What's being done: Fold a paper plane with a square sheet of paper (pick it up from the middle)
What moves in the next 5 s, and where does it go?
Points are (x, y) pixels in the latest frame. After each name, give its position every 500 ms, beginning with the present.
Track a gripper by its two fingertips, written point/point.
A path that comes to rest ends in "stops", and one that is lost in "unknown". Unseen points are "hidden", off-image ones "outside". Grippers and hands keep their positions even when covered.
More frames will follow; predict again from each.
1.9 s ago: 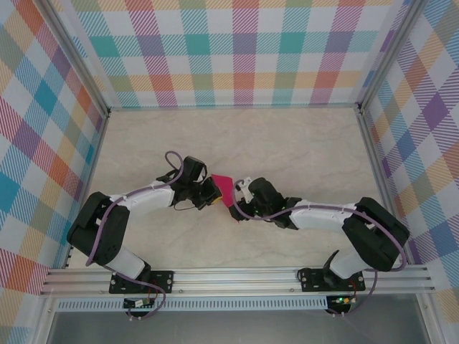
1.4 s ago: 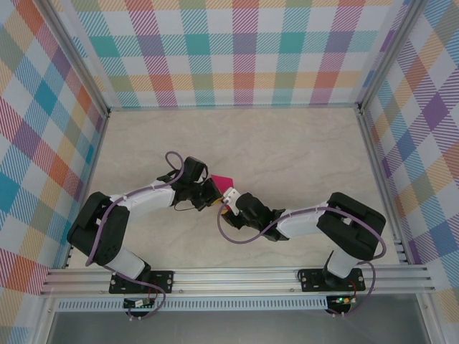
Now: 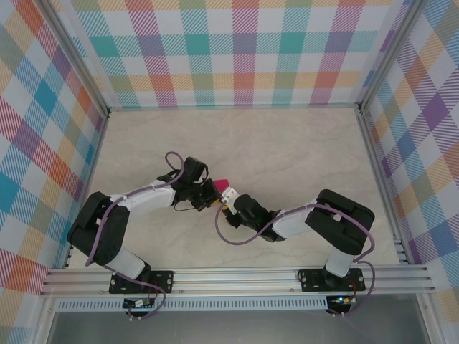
robot's left gripper: (220, 200)/(220, 199) (207, 195)/(216, 187) (207, 198)/(215, 191) (215, 198)/(219, 194) (218, 199)/(222, 196) (221, 199)/(224, 197) stops

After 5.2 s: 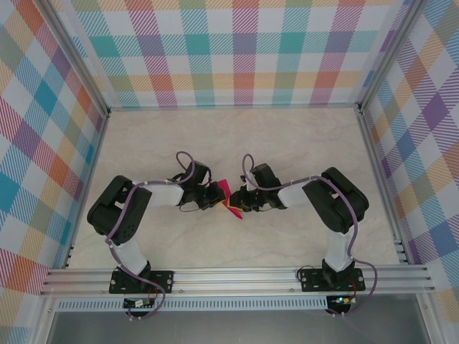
robot's right gripper: (228, 205)/(229, 206) (231, 203)/(236, 205) (232, 203)/(237, 205) (233, 207)/(235, 208) (234, 211)/(235, 211) (234, 212)/(237, 213) (237, 215)/(238, 216) (237, 217)/(238, 218) (239, 220)/(240, 221) (238, 220)/(241, 221) (230, 207)/(233, 208)

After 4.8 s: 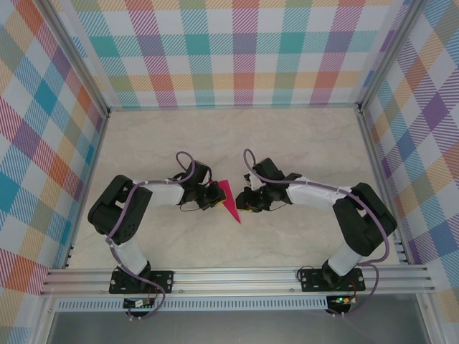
robot's right gripper: (236, 208)/(239, 209) (228, 211)/(230, 211) (228, 213)/(230, 214) (232, 219)/(234, 219) (237, 225)/(239, 226) (235, 212)/(238, 212) (230, 210)/(232, 211) (233, 218)/(234, 218) (230, 212)/(231, 212) stops

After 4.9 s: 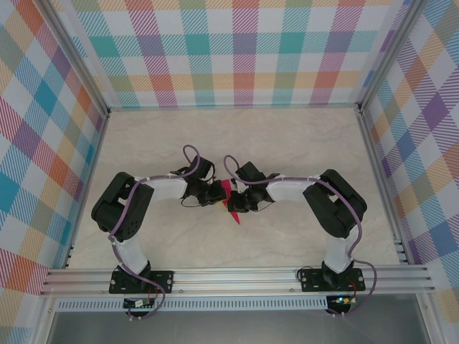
robot's left gripper: (225, 199)/(226, 199) (224, 198)/(225, 198) (223, 197)/(224, 196) (221, 192)/(222, 192) (212, 183)/(212, 183) (209, 176)/(209, 176) (228, 194)/(228, 194) (227, 196)/(227, 196) (221, 188)/(221, 187) (208, 176)/(208, 176) (221, 185)/(221, 185)

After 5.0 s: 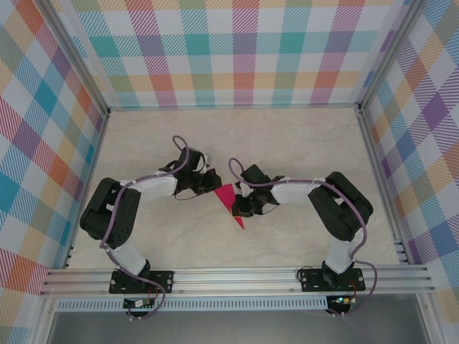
red folded paper: (229, 201) (229, 201) (229, 201) (229, 201) (229, 201) (229, 201) (229, 201) (229, 201) (234, 198) (242, 194) (245, 192)
robot's left gripper: (221, 185)/(222, 185) (225, 195)/(225, 195) (225, 194)/(225, 194) (225, 193)/(225, 193) (225, 193)/(225, 193) (217, 188)/(224, 185) (211, 191)/(227, 188) (222, 198)/(236, 198) (223, 198)/(224, 198) (235, 181)/(235, 181) (237, 189)/(237, 189)
robot's right gripper: (233, 216)/(233, 216) (233, 217)/(234, 217) (229, 214)/(230, 214) (235, 223)/(235, 223) (237, 232)/(237, 232) (247, 207)/(261, 206) (264, 192)/(290, 196) (267, 194)/(293, 199) (268, 195)/(293, 200) (269, 187)/(293, 195) (262, 186)/(282, 194)

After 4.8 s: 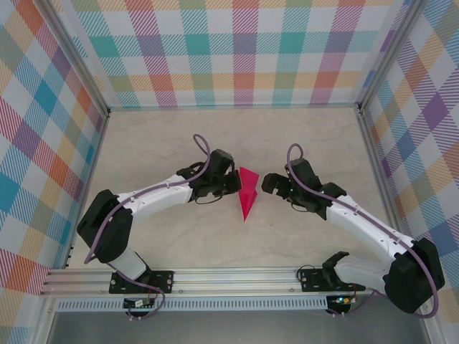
red folded paper: (247, 191) (243, 194) (239, 197) (235, 200) (235, 201) (235, 201) (235, 201) (234, 201) (232, 191) (231, 165) (229, 167)
robot's left gripper: (238, 184)/(238, 184) (232, 193)/(232, 193) (224, 200)/(224, 200) (224, 200)/(224, 200) (224, 200)/(224, 200) (224, 200)/(224, 200) (224, 200)/(224, 200) (217, 196)/(220, 195) (191, 198)/(207, 189) (174, 205)/(196, 194) (174, 206)/(196, 194)
robot's right gripper: (267, 184)/(290, 192) (254, 192)/(270, 199) (238, 201)/(249, 204) (232, 206)/(243, 207) (228, 208)/(241, 209) (230, 209)/(242, 208) (232, 210)/(242, 209) (236, 208)/(242, 208) (235, 198)/(236, 198) (232, 172)/(233, 172) (230, 172)/(236, 172)

